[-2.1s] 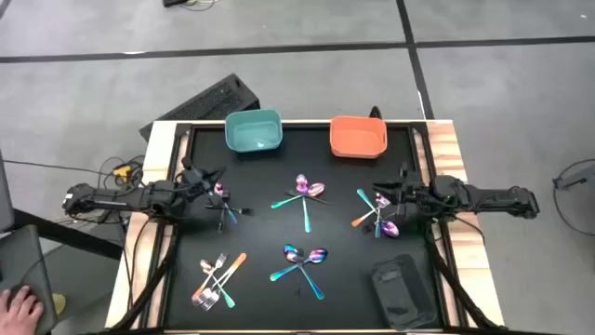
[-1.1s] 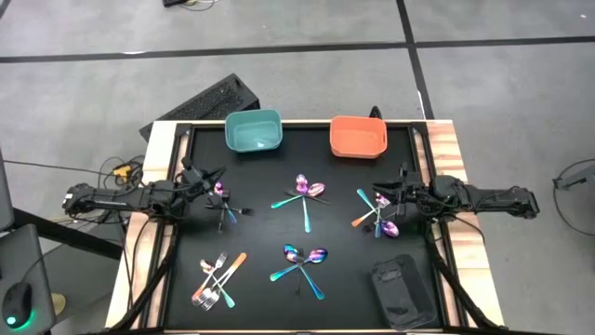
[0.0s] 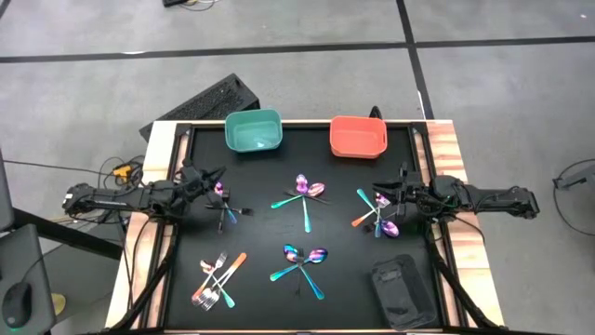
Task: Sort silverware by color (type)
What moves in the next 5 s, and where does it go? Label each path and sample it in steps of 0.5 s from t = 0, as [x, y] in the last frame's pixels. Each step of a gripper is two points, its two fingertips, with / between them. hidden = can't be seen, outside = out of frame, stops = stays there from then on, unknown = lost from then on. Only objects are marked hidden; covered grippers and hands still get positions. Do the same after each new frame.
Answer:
small iridescent spoon: [379, 215] [379, 215] [379, 215] [379, 215] [379, 215] [379, 215] [379, 215] [379, 215] [378, 216] [373, 214] [361, 184]
silver fork with orange handle: [372, 212] [372, 212] [372, 212] [372, 212] [372, 212] [372, 212] [372, 212] [372, 212] [372, 212] [369, 216] [357, 216]
large iridescent spoon: [379, 215] [379, 215] [379, 215] [379, 215] [379, 215] [379, 215] [379, 215] [379, 215] [379, 217] [375, 220] [363, 217]
robot's left gripper: [226, 169]/[226, 169] [225, 167]/[225, 167] [225, 167]/[225, 167] [230, 168]/[232, 171] [244, 170]/[247, 178] [248, 175]/[251, 182] [249, 178]/[253, 185] [249, 178]/[253, 185] [245, 168]/[250, 174] stops
robot's right gripper: [373, 188]/[373, 184] [375, 182]/[375, 177] [377, 177]/[377, 173] [368, 174]/[369, 171] [360, 165]/[363, 161] [375, 183]/[380, 179] [374, 193]/[381, 186] [375, 193]/[382, 186] [374, 198]/[379, 192] [371, 195]/[372, 194] [356, 163]/[356, 163]

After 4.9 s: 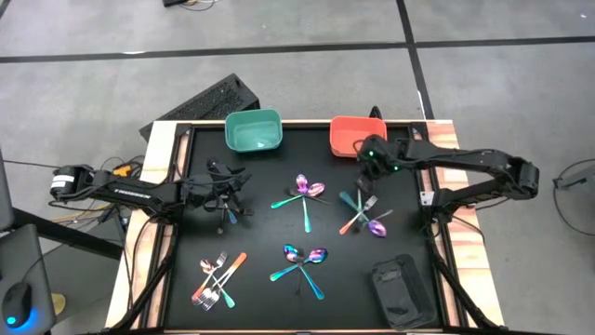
small iridescent spoon: [360, 194] [366, 146] [359, 143] [354, 140] stops
silver fork with orange handle: [359, 215] [351, 221] [351, 221] [351, 221] [351, 221] [351, 221] [336, 221] [319, 204] [304, 193] [292, 193] hidden
robot's left gripper: [246, 169]/[251, 175] [246, 169]/[251, 175] [246, 171]/[251, 176] [246, 173]/[251, 179] [249, 178]/[253, 184] [250, 177]/[254, 183] [258, 178]/[261, 185] [291, 181]/[295, 193] [309, 192]/[311, 202] [299, 184]/[299, 184] [248, 132]/[248, 132]
robot's right gripper: [358, 172]/[358, 172] [362, 123]/[362, 122] [363, 123]/[363, 122] [352, 161]/[357, 153] [362, 204]/[367, 198] [359, 209]/[364, 203] [345, 201]/[345, 200] [323, 184]/[323, 184] [323, 185]/[323, 185] [322, 183]/[323, 180] [317, 183]/[320, 177]

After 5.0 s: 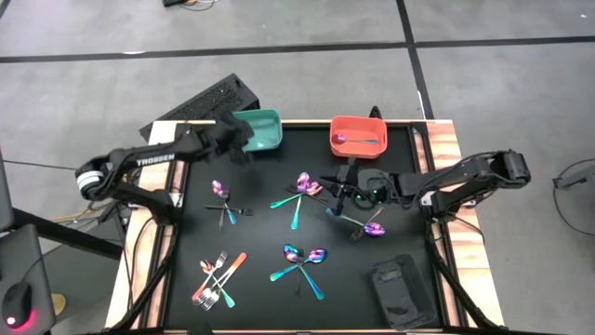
robot's left gripper: [248, 132]/[248, 132] [252, 129]/[253, 132] [235, 139]/[236, 144] [243, 140]/[246, 145] [252, 198]/[253, 203] [251, 219]/[252, 224] [256, 230]/[258, 235] [270, 220]/[272, 225] [264, 167]/[267, 172] [251, 138]/[254, 141] [268, 165]/[269, 168]
robot's right gripper: [317, 183]/[320, 177] [309, 193]/[311, 187] [309, 196]/[311, 190] [308, 193]/[311, 187] [307, 213]/[309, 207] [307, 219]/[309, 213] [309, 247]/[309, 240] [317, 244]/[318, 237] [316, 188]/[318, 181] [318, 175]/[320, 169] [310, 201]/[313, 195]

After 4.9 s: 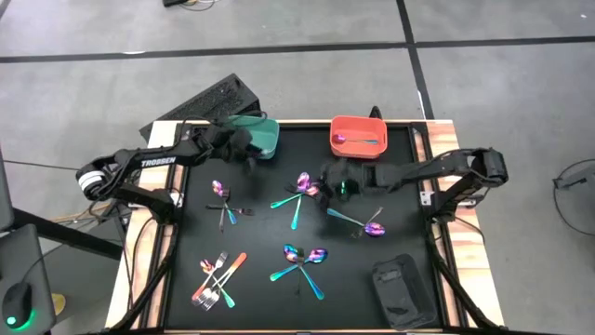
large iridescent spoon: [300, 264] [300, 264] [300, 264] [303, 262] [313, 253] [319, 251] [322, 235] [377, 244] [404, 275] [407, 289] [403, 293]
robot's left gripper: [264, 154]/[266, 158] [280, 205]/[281, 210] [278, 215]/[279, 220] [277, 206]/[279, 211] [277, 191]/[279, 195] [277, 189]/[279, 194] [277, 186]/[279, 191] [276, 181]/[278, 185] [274, 170]/[277, 174] stops
robot's right gripper: [311, 189]/[314, 184] [313, 244]/[314, 236] [306, 257]/[306, 244] [315, 262]/[313, 251] [325, 255]/[323, 246] [326, 257]/[323, 247] [326, 240]/[326, 238] [372, 239]/[373, 238] [408, 285]/[409, 284] [411, 301]/[412, 299] [408, 300]/[413, 292]

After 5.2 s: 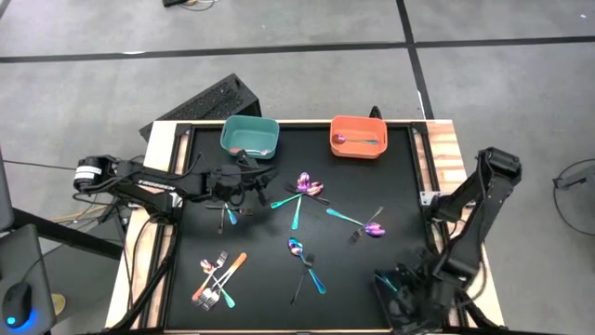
large iridescent spoon: [401, 295] [397, 292] [395, 286] [393, 278] [391, 273] [391, 273] [390, 272] [392, 273] [406, 276] [413, 279] [412, 283]
black plastic bin: [406, 301] [407, 298] [405, 292] [402, 285] [400, 279] [401, 279] [401, 279] [405, 277] [411, 284] [414, 289] [414, 289]
robot's right gripper: [391, 286]/[396, 276] [370, 260]/[373, 250] [380, 276]/[383, 267] [390, 282]/[394, 272] [398, 262]/[404, 253] [389, 272]/[393, 263] [386, 274]/[390, 265] [391, 270]/[392, 269] [407, 275]/[408, 274] [412, 279]/[415, 275] [399, 269]/[402, 263]

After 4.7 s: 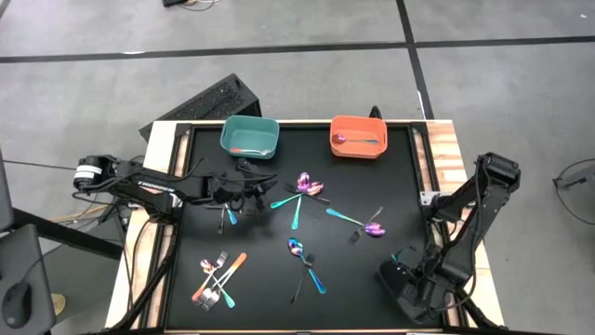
robot's left gripper: [275, 178]/[277, 182] [275, 178]/[277, 182] [275, 182]/[277, 187] [274, 186]/[277, 191] [273, 192]/[275, 197] [272, 191]/[274, 196] [274, 199]/[277, 203] [273, 209]/[275, 214] [280, 198]/[281, 203] [277, 228]/[278, 232] [278, 193]/[280, 198]
robot's right gripper: [411, 277]/[414, 272] [395, 271]/[397, 265] [373, 276]/[374, 270] [368, 272]/[369, 266] [394, 250]/[397, 245] [377, 242]/[380, 237] [351, 222]/[355, 216] [336, 228]/[339, 222] [332, 222]/[335, 217] [334, 230]/[337, 226] [330, 193]/[335, 187]

